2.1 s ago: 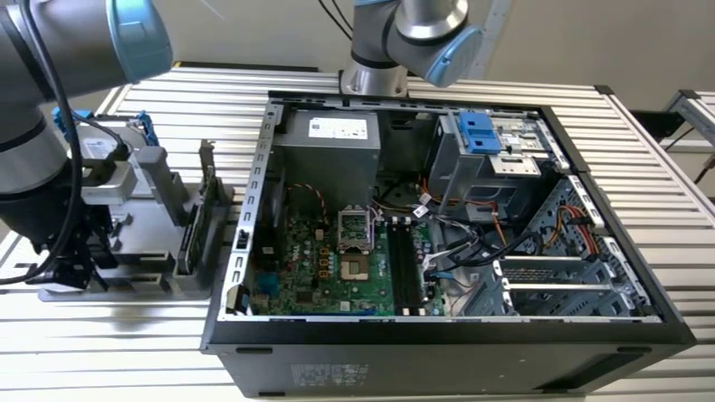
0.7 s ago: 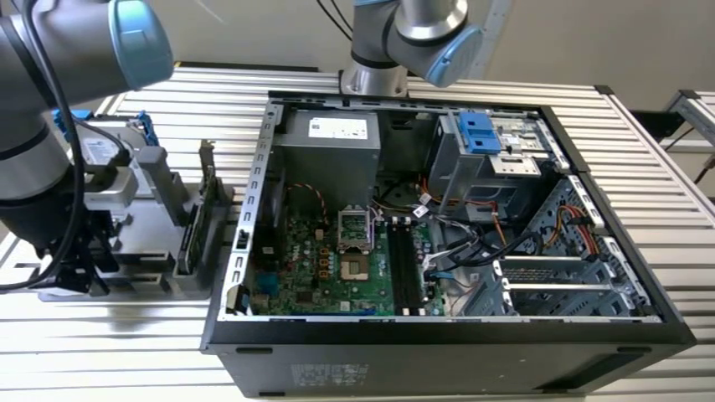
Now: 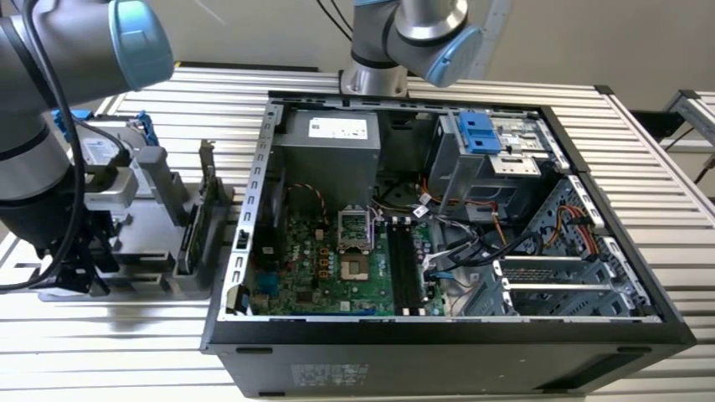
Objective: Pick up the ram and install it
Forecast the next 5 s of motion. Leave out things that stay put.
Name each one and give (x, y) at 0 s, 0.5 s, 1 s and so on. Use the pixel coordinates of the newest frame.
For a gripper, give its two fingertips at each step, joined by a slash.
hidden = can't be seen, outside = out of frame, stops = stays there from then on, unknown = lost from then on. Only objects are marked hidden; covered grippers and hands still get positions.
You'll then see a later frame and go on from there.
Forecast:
gripper: (87, 309)/(111, 252) (104, 284)/(104, 284) (104, 284)/(104, 284) (104, 284)/(104, 284) (104, 284)/(104, 284) (104, 284)/(104, 284) (104, 284)/(104, 284) (103, 284)/(103, 284) (101, 281)/(101, 281) stops

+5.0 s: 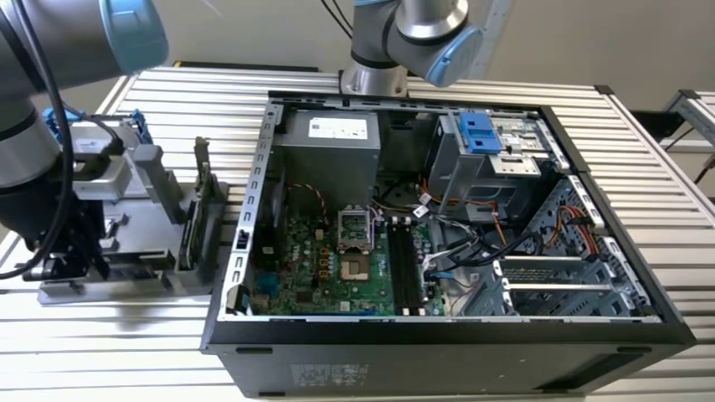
RAM stick: (99, 274) (98, 272) (97, 271) (96, 269) (94, 267) (92, 266) (91, 265) (89, 263) (88, 261) stops
gripper: (98, 278)/(98, 278) (96, 277)/(96, 277) (96, 276)/(96, 276) (94, 274)/(94, 274) (92, 273)/(92, 273) (91, 271)/(91, 271) (89, 269)/(89, 269) (87, 267)/(87, 267) (86, 266)/(86, 266) (85, 264)/(85, 264) (85, 259)/(85, 259)

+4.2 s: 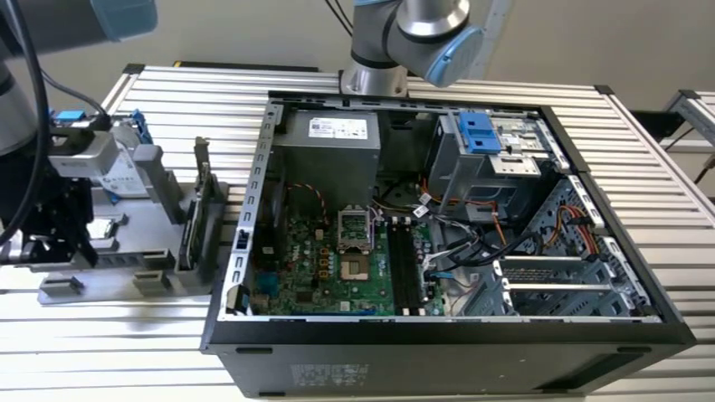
RAM stick: (87, 260) (86, 258) (84, 255) (83, 253) (81, 250) (78, 247) (77, 245) (75, 243) (73, 241) (71, 238) (69, 236)
gripper: (85, 265)/(85, 265) (85, 262)/(85, 262) (84, 257)/(84, 257) (81, 254)/(81, 254) (79, 252)/(79, 252) (77, 249)/(77, 249) (75, 247)/(75, 247) (72, 244)/(72, 244) (70, 242)/(70, 242) stops

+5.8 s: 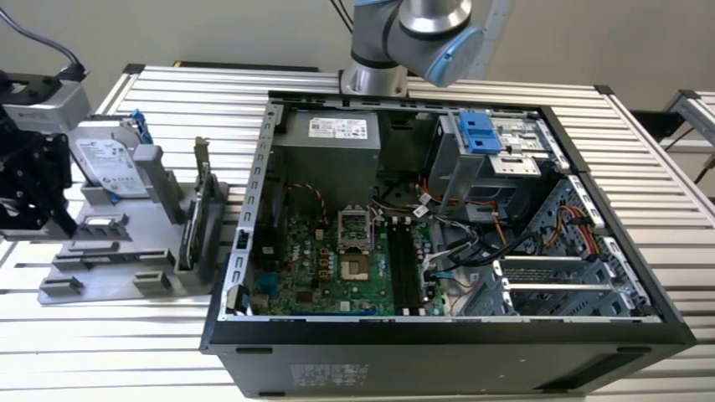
RAM stick: (66, 232) (64, 230) (63, 228) (62, 227) (61, 225) (59, 223) (58, 221) (56, 219) (54, 217) stops
gripper: (63, 235)/(63, 235) (61, 233)/(61, 233) (59, 231)/(59, 231) (58, 229)/(58, 229) (56, 227)/(56, 227) (54, 225)/(54, 225) (53, 224)/(53, 224) (51, 221)/(51, 221) (48, 219)/(48, 219) stops

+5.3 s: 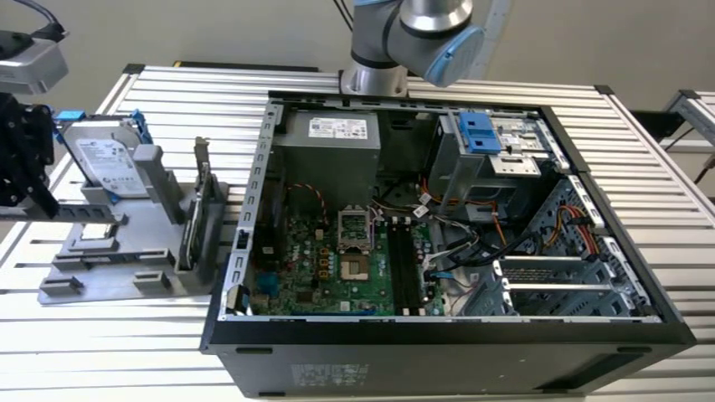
RAM stick: (49, 213) (47, 210) (46, 208) (45, 206) (43, 205) (42, 203) (41, 202) (39, 200) (38, 197) stops
gripper: (43, 214)/(43, 214) (41, 212)/(41, 212) (39, 209)/(39, 209) (38, 207)/(38, 207) (36, 206)/(36, 206) (34, 204)/(34, 204) (33, 202)/(33, 202) (32, 201)/(32, 201) (30, 199)/(30, 199) stops

